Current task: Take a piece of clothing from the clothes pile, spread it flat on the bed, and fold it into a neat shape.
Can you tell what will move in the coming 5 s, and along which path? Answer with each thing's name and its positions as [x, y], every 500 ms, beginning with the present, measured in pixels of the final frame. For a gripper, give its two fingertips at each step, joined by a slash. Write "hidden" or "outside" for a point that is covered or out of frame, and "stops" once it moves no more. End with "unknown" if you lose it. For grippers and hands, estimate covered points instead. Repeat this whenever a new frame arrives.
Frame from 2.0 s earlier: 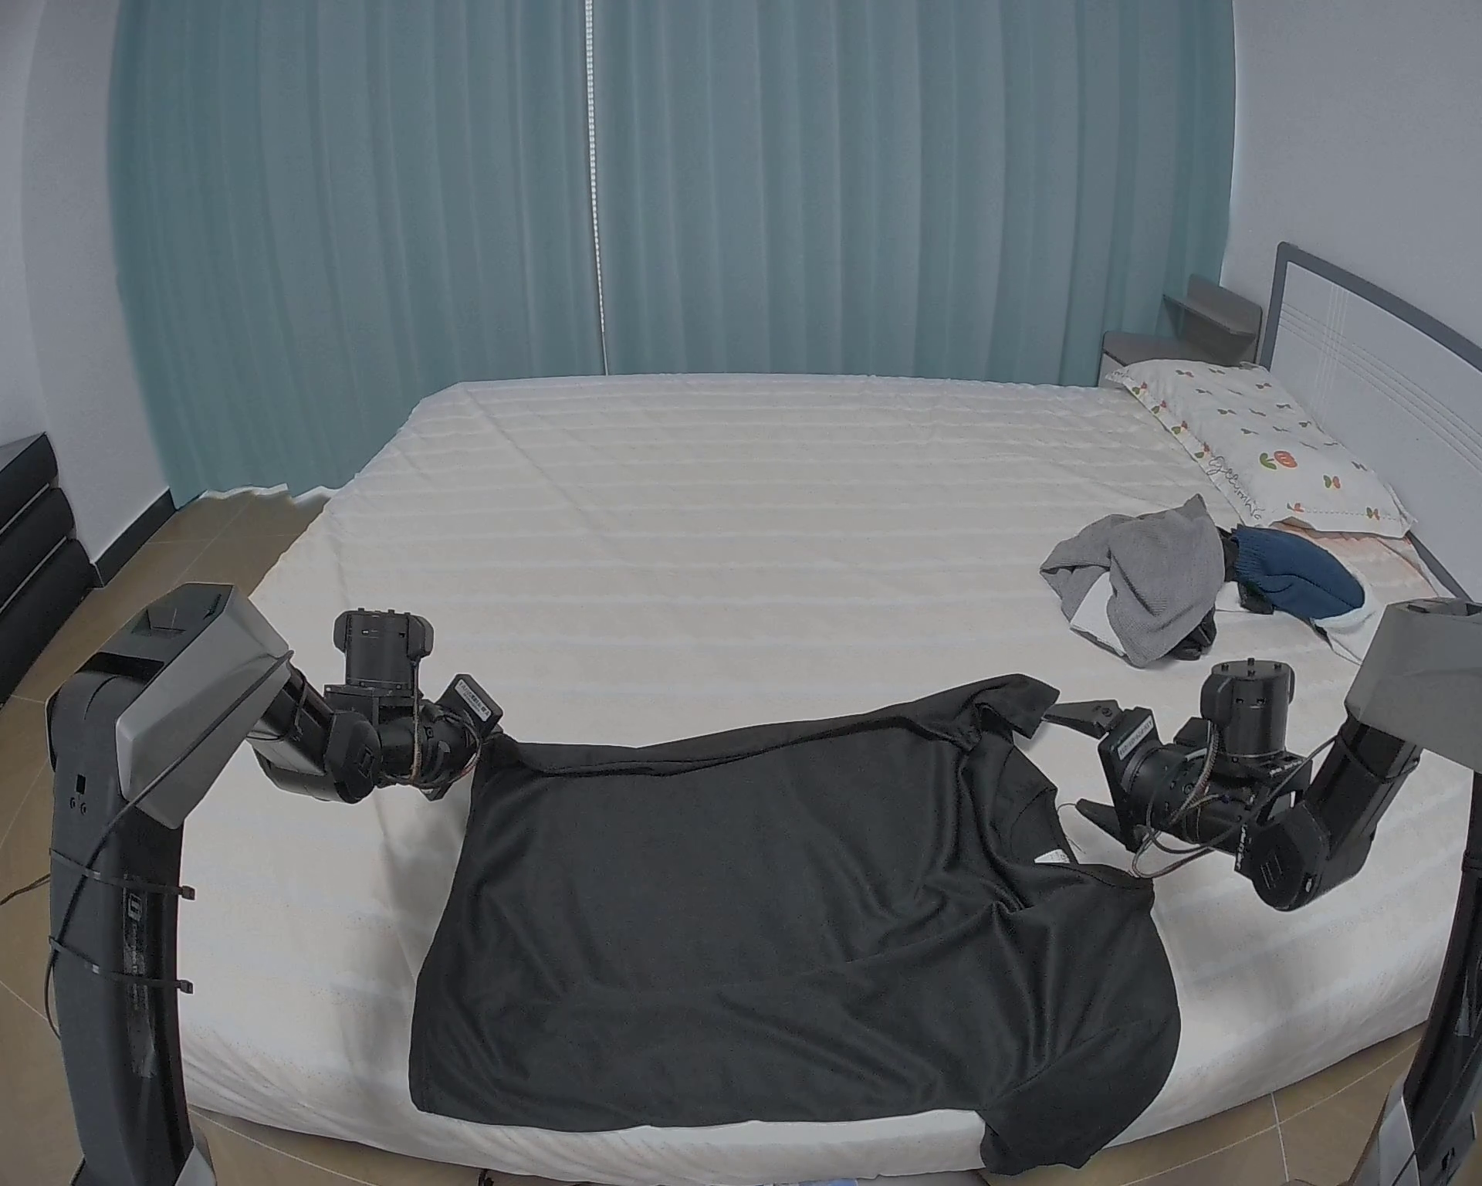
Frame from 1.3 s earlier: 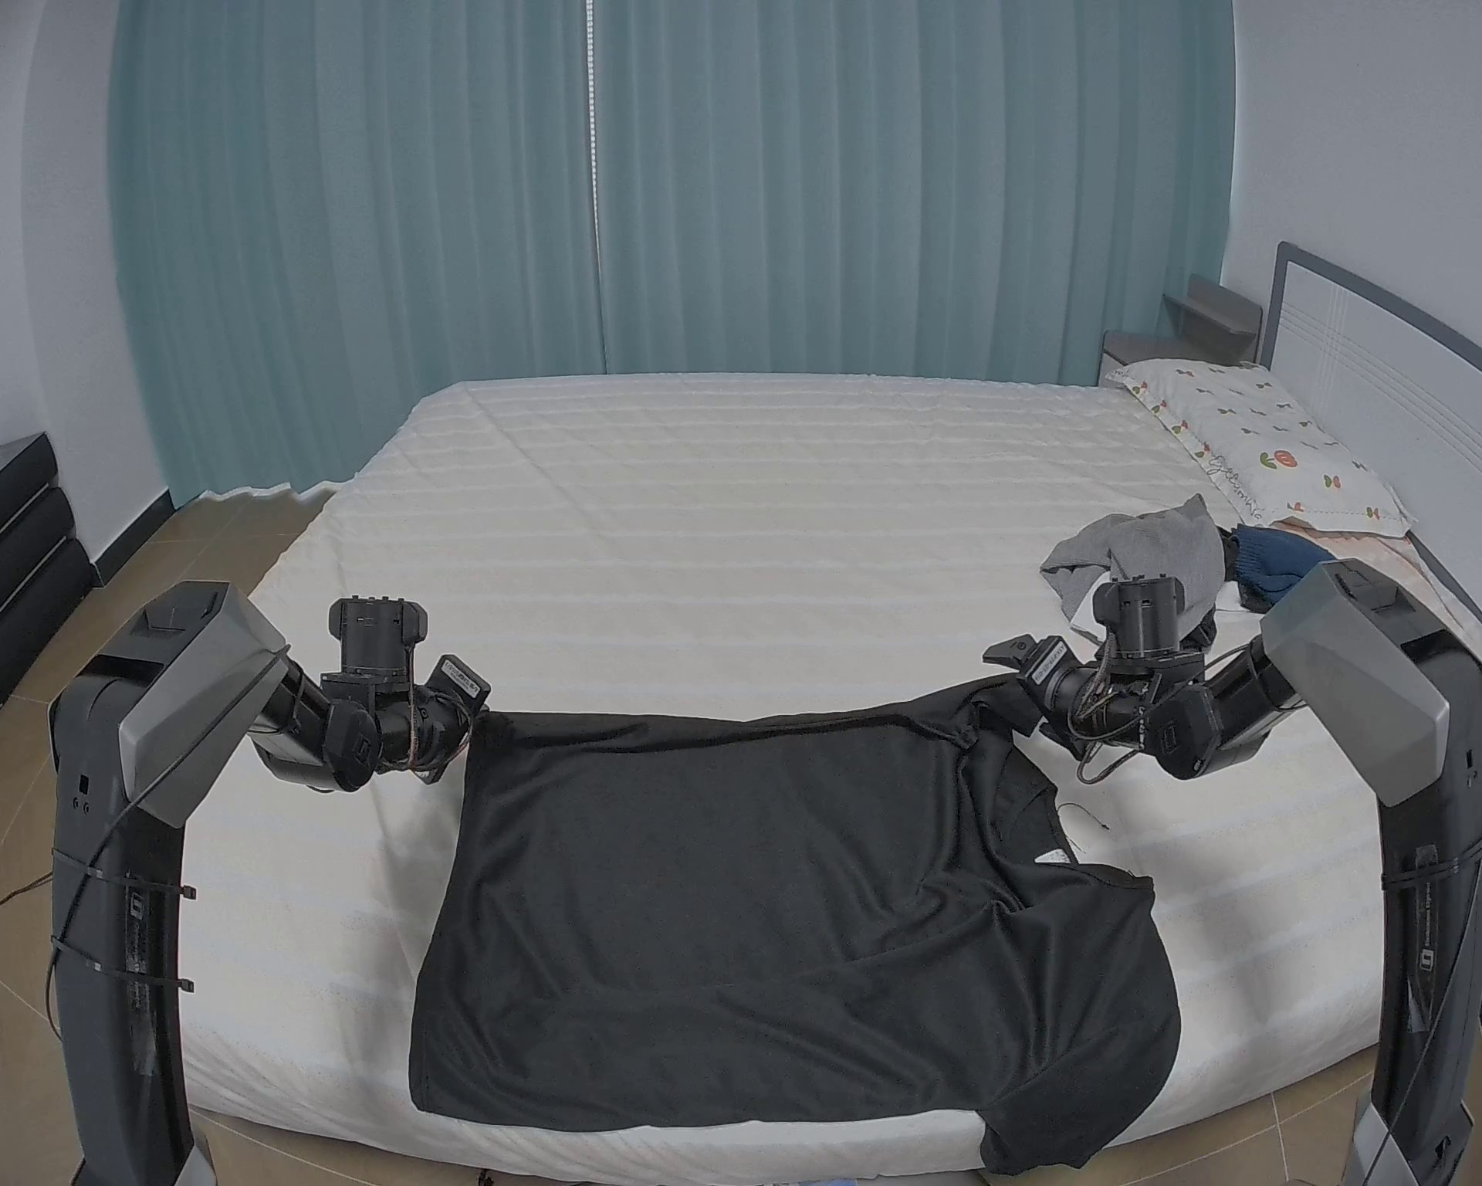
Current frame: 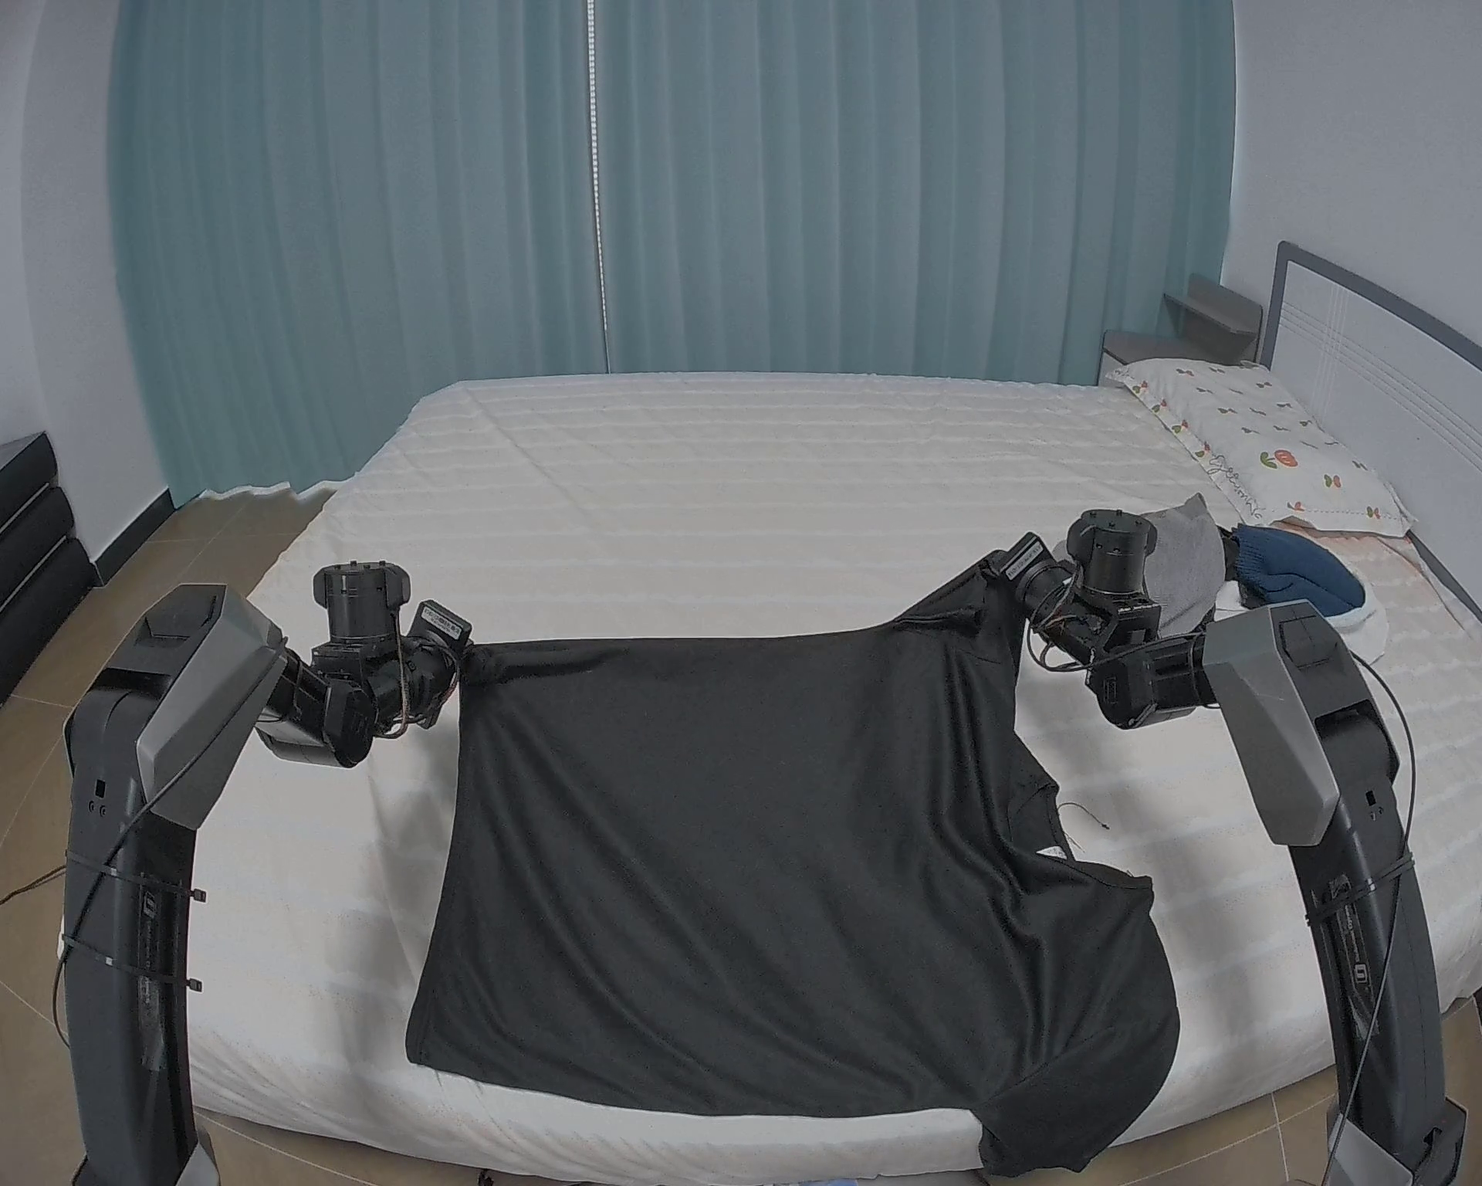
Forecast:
robot's left gripper: [465, 650]/[467, 646] [462, 670]/[464, 666] [463, 677]/[466, 673] [463, 679]/[466, 675] [463, 678]/[465, 674] [458, 673]/[460, 669] [444, 642]/[446, 637] [451, 660]/[453, 656] [451, 672]/[460, 656] [434, 712]/[474, 640] [408, 711]/[447, 632]
robot's right gripper: [1002, 552]/[1007, 559] [987, 594]/[1037, 647] [992, 647]/[1043, 702] [982, 661]/[1036, 715] [1005, 711]/[1009, 715] [1016, 664]/[1019, 667] [1042, 603]/[1045, 605] [1038, 626]/[1041, 628] [1022, 636]/[1043, 654] [1013, 625]/[1068, 672] [1053, 692]/[1109, 743]

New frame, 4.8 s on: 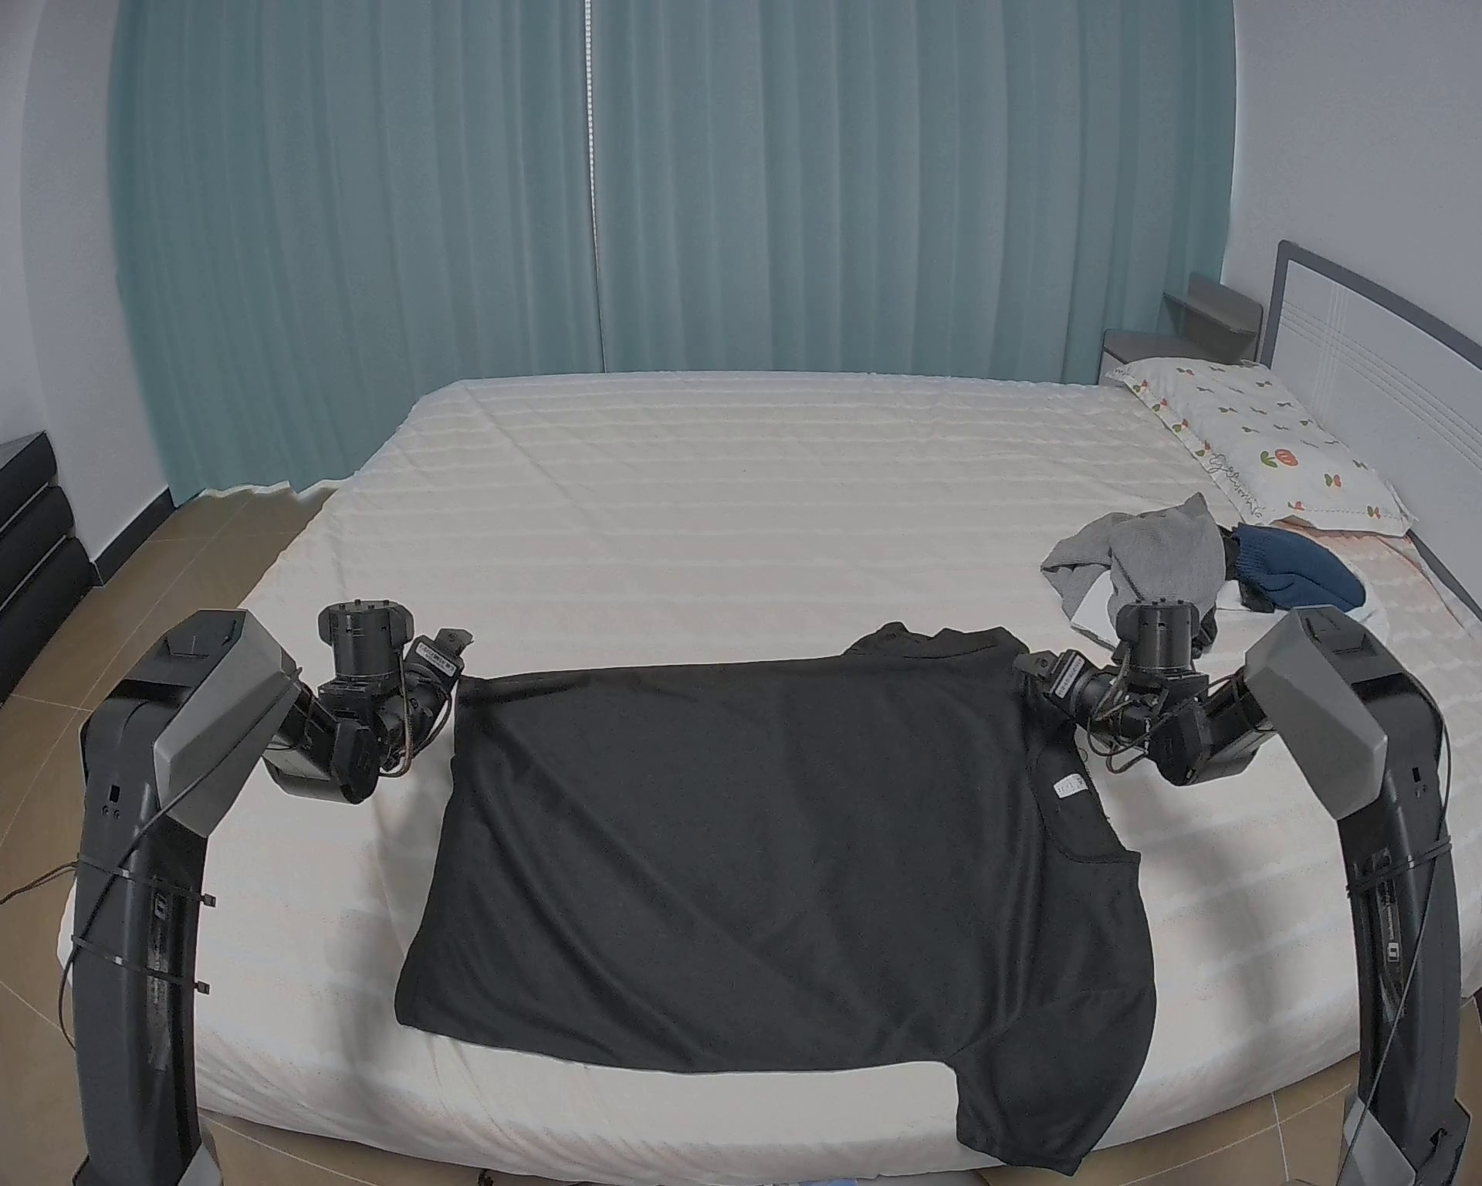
black t-shirt: [785, 866] [785, 866] [778, 852] [769, 835] [760, 818] [758, 824] [755, 828] [751, 829] [750, 830] [750, 835] [751, 849]
robot's left gripper: [420, 715]/[459, 640] [406, 748]/[445, 660] [418, 898]/[462, 802] [433, 947]/[472, 852] [399, 963]/[446, 874] [374, 968]/[431, 892] [392, 953]/[416, 921] [371, 981]/[376, 978] [360, 987]/[365, 984] [359, 988]/[363, 985] [344, 1000]/[349, 997]
robot's right gripper: [1033, 662]/[1090, 711] [1080, 753]/[1136, 812] [1110, 819]/[1150, 889] [1099, 868]/[1137, 934] [1093, 884]/[1134, 949] [1091, 888]/[1132, 952] [1090, 891]/[1132, 954] [1082, 916]/[1130, 971] [1064, 951]/[1119, 998] [1101, 979]/[1104, 981] [1120, 1006]/[1124, 1008]

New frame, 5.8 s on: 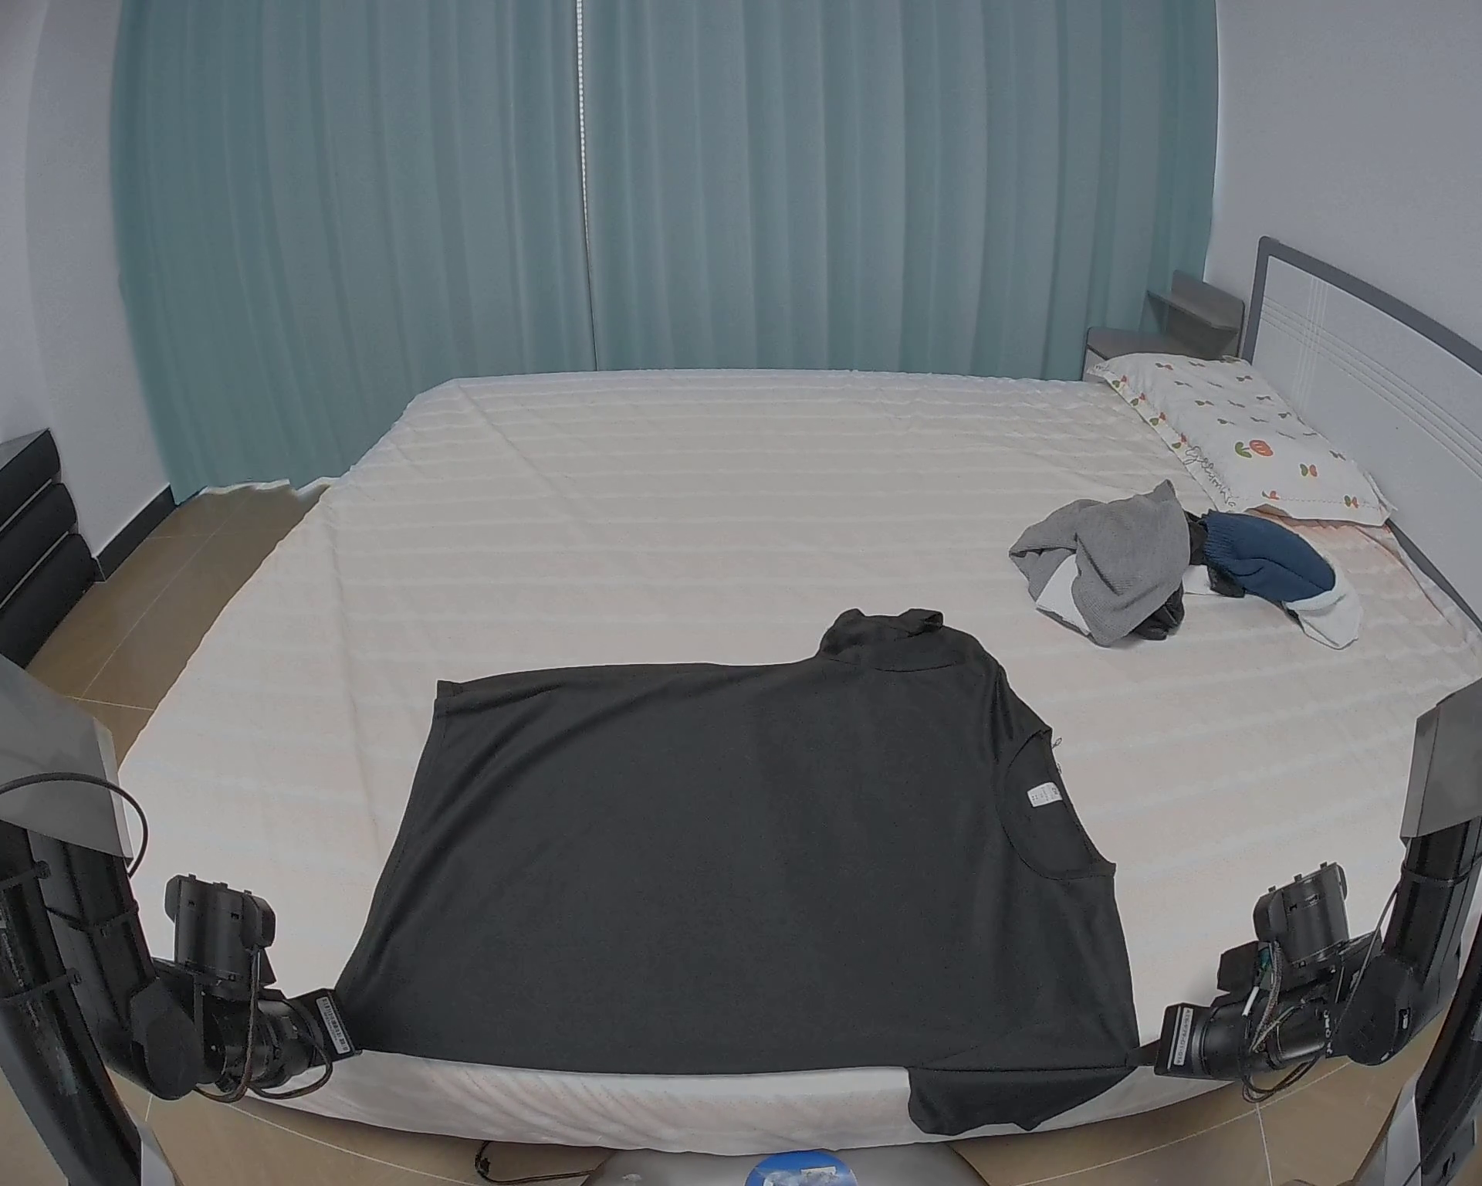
black t-shirt: [753, 873] [749, 877] [748, 878] [764, 889] [791, 906] [817, 924] stops
robot's left gripper: [333, 1037]/[339, 1036] [328, 1039]/[345, 1034] [286, 1000]/[371, 969] [287, 982]/[365, 942] [296, 962]/[363, 904] [319, 913]/[379, 845] [384, 782]/[442, 710] [471, 721]/[524, 648] [482, 750]/[534, 680] [490, 742]/[539, 675] [498, 707]/[501, 704]
robot's right gripper: [1136, 1054]/[1141, 1054] [1121, 1041]/[1148, 1044] [1095, 1000]/[1167, 1022] [1098, 956]/[1163, 990] [1097, 957]/[1162, 990] [1099, 922]/[1156, 967] [1095, 896]/[1134, 957] [1096, 898]/[1128, 965] [1089, 910]/[1123, 978] stops

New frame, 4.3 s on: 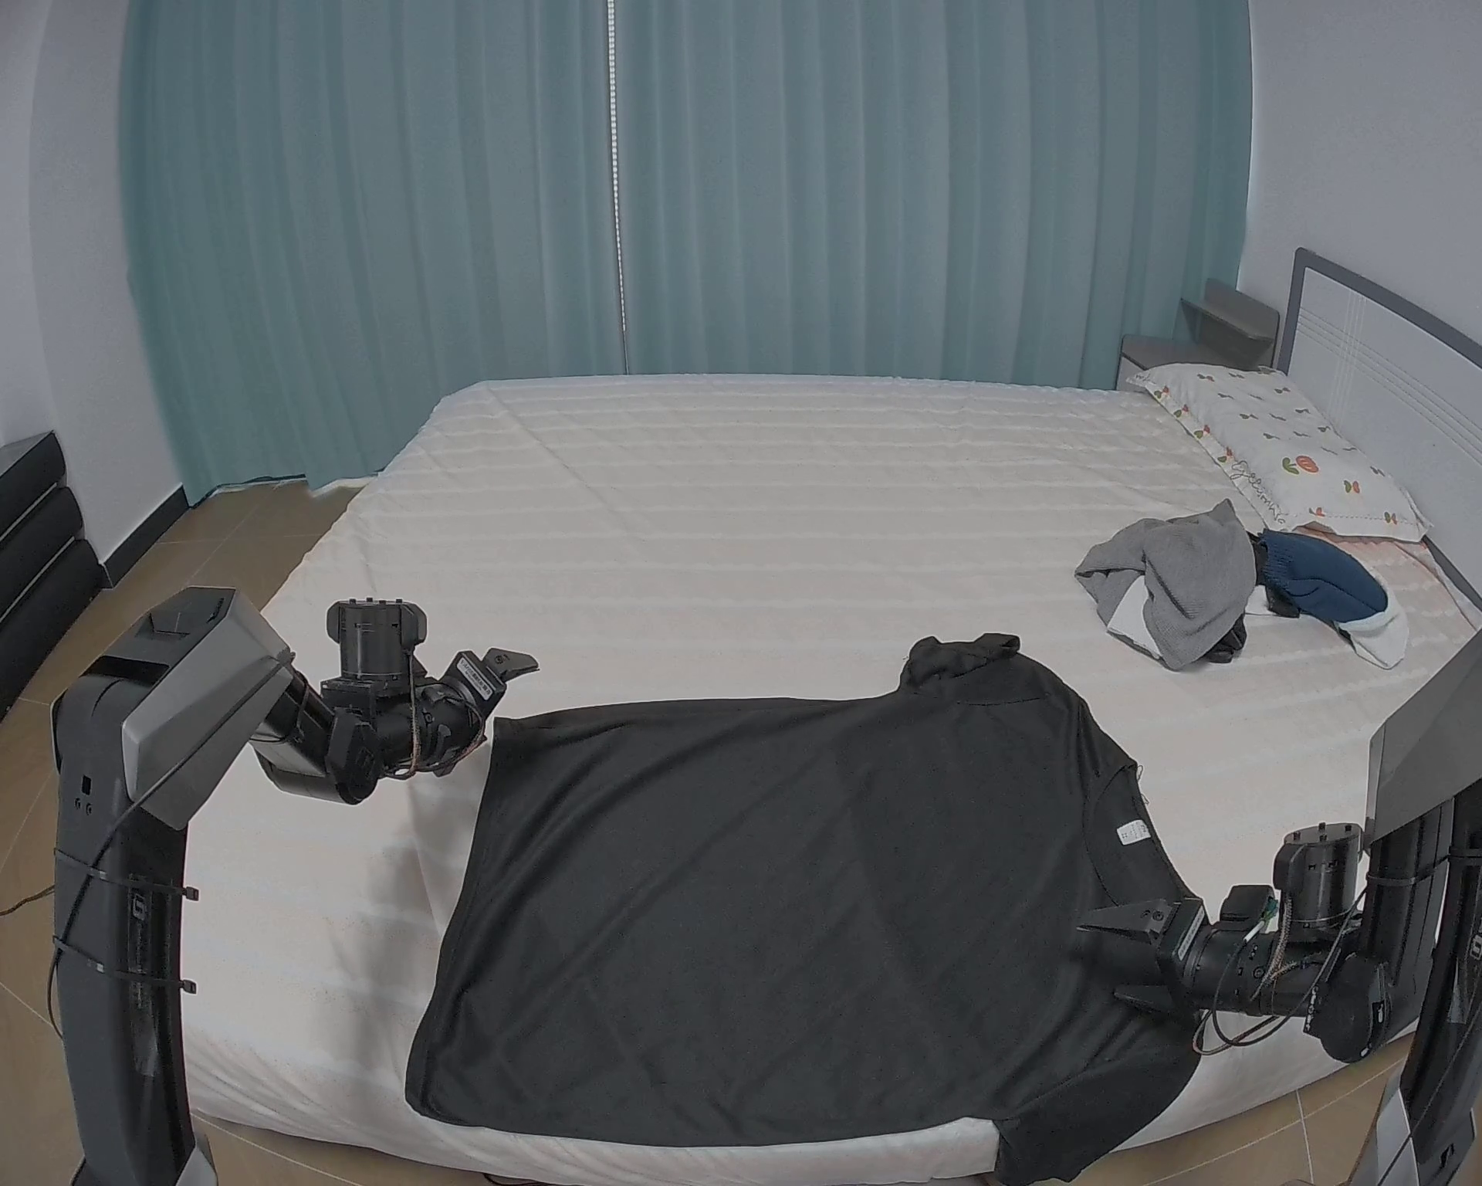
robot's left gripper: [486, 737]/[536, 669] [505, 725]/[523, 701] [482, 696]/[485, 692] [481, 694]/[483, 691] [478, 694]/[480, 690] [456, 729]/[503, 664] [454, 732]/[496, 663] [454, 733]/[496, 663] [455, 734]/[498, 664] [456, 733]/[499, 663] [479, 734]/[522, 664]
robot's right gripper: [1087, 913]/[1121, 980] [1087, 913]/[1120, 981] [1087, 912]/[1120, 980] [1087, 912]/[1120, 979] [1095, 895]/[1126, 964] [1099, 810]/[1127, 878] [1058, 659]/[1104, 719] [1041, 639]/[1100, 684] [1060, 674]/[1080, 688] [1079, 674]/[1083, 678] [1051, 656]/[1106, 701]

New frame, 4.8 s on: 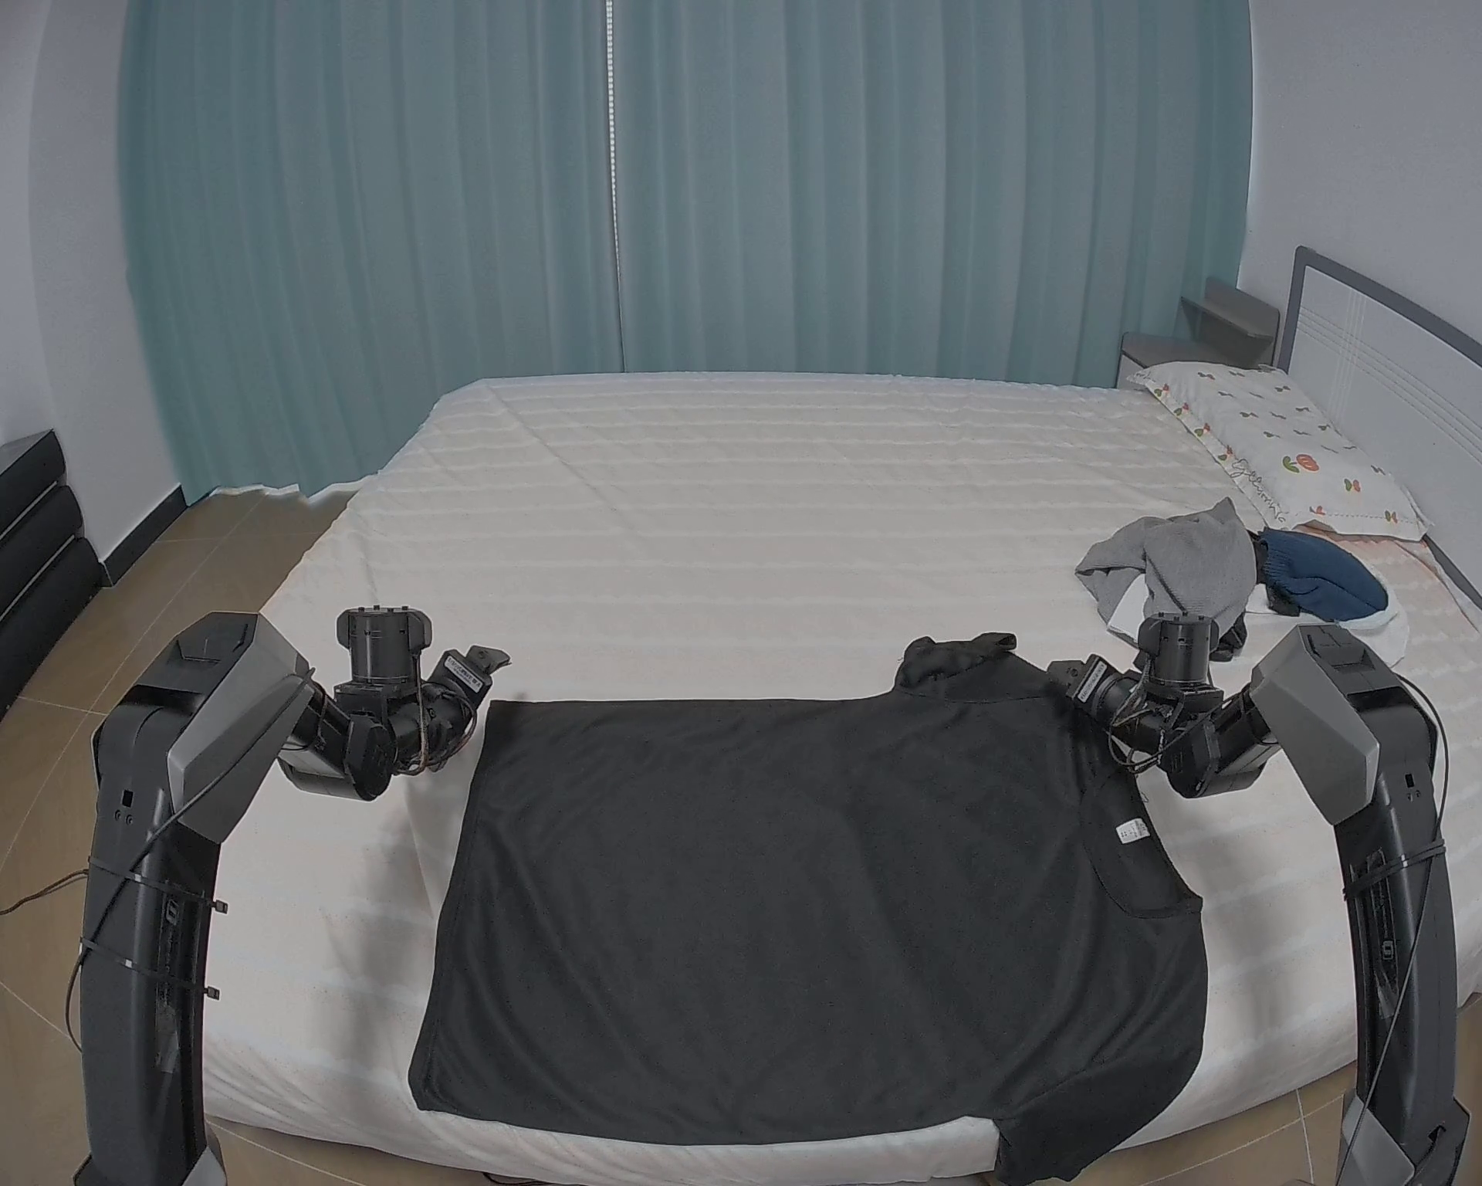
black t-shirt: [813, 917] [813, 917] [814, 914] [815, 912] [815, 911] [815, 913] [815, 913] [817, 871] [814, 830] [813, 813] [812, 814]
robot's left gripper: [466, 731]/[509, 662] [496, 733]/[534, 682] [494, 695]/[497, 691] [492, 697]/[495, 693] [483, 691]/[486, 687] [479, 702]/[492, 685] [445, 718]/[486, 643] [414, 811]/[458, 724] [414, 922]/[469, 843] [423, 944]/[487, 880] [456, 936]/[460, 933]
robot's right gripper: [1053, 657]/[1105, 698] [1051, 656]/[1105, 702] [1056, 658]/[1096, 692] [1075, 656]/[1078, 659] [1075, 655]/[1089, 667] [1065, 650]/[1120, 698] [1099, 726]/[1151, 784] [1123, 827]/[1171, 887] [1126, 875]/[1171, 933] [1119, 887]/[1165, 944] [1119, 887]/[1165, 944]

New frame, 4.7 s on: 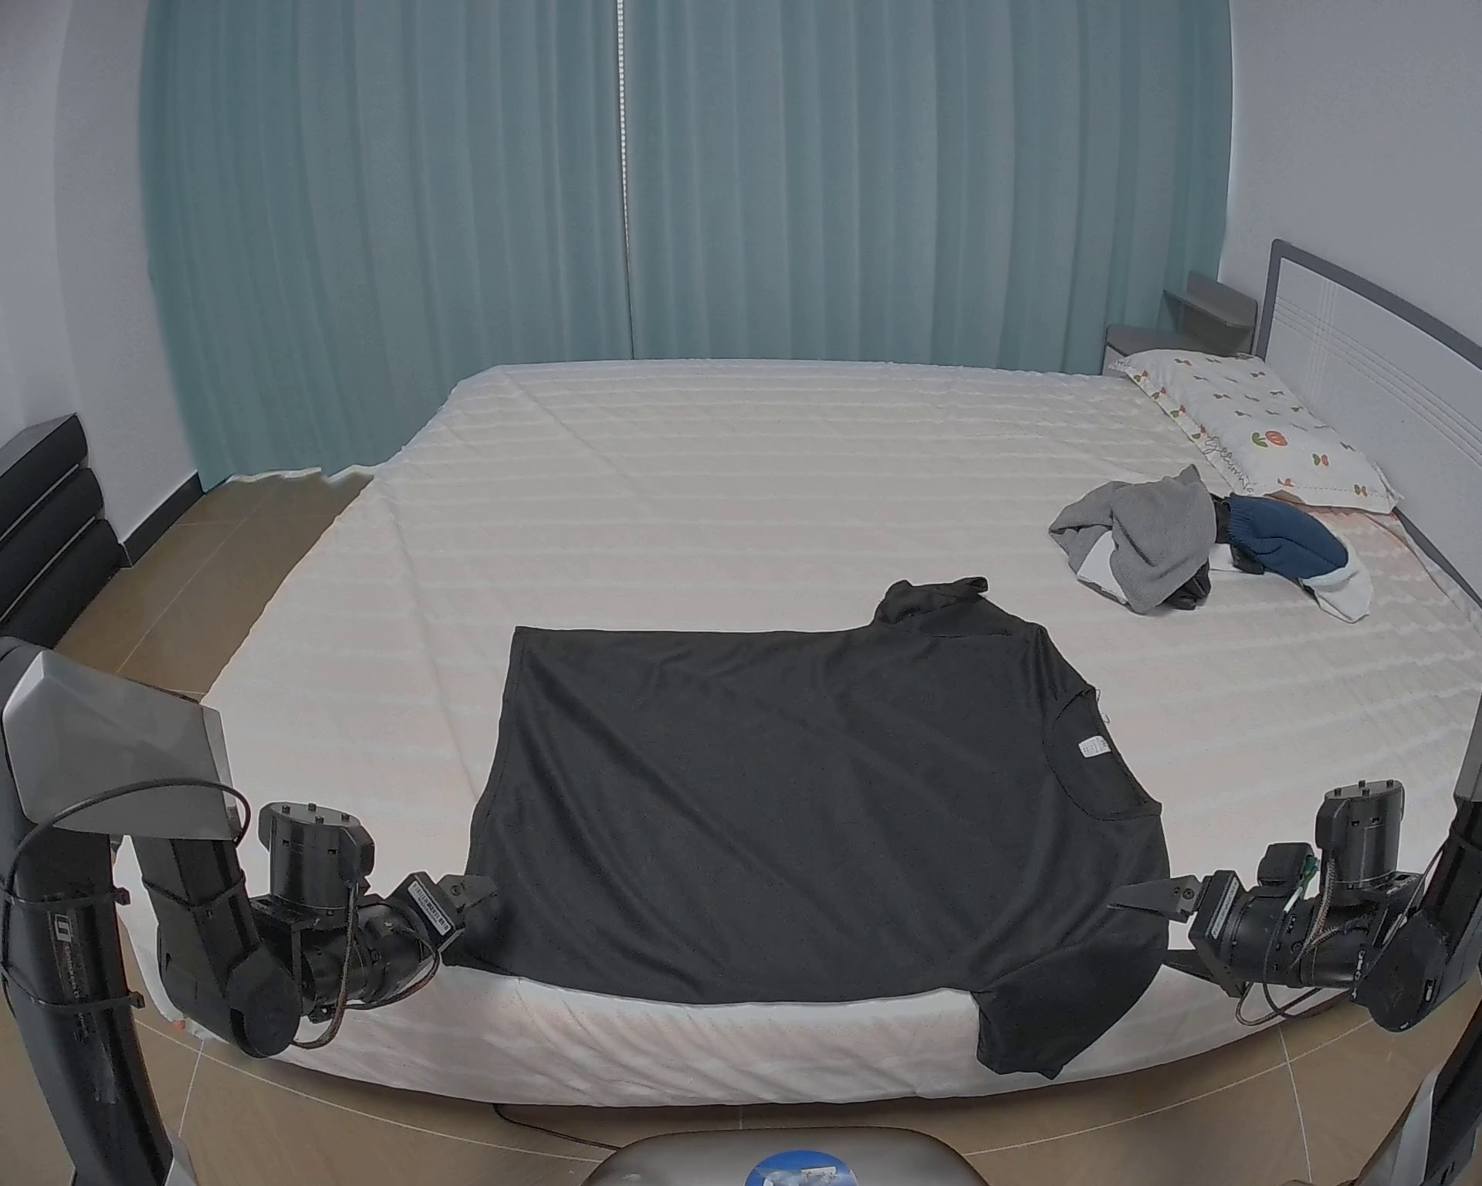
robot's left gripper: [435, 944]/[486, 896] [442, 946]/[446, 943] [429, 960]/[434, 958] [399, 980]/[467, 938] [434, 954]/[497, 907] [426, 962]/[498, 930] [444, 956]/[518, 927] [470, 954]/[481, 950] [453, 960]/[457, 958] [438, 952]/[442, 950] [436, 953]/[441, 951]
robot's right gripper: [1119, 888]/[1164, 945] [1121, 886]/[1167, 943] [1124, 883]/[1169, 940] [1125, 883]/[1170, 940] [1126, 884]/[1170, 942] [1126, 886]/[1170, 943] [1124, 887]/[1169, 944] [1124, 888]/[1170, 946] [1126, 887]/[1173, 944] [1135, 883]/[1182, 937] [1121, 859]/[1171, 907]

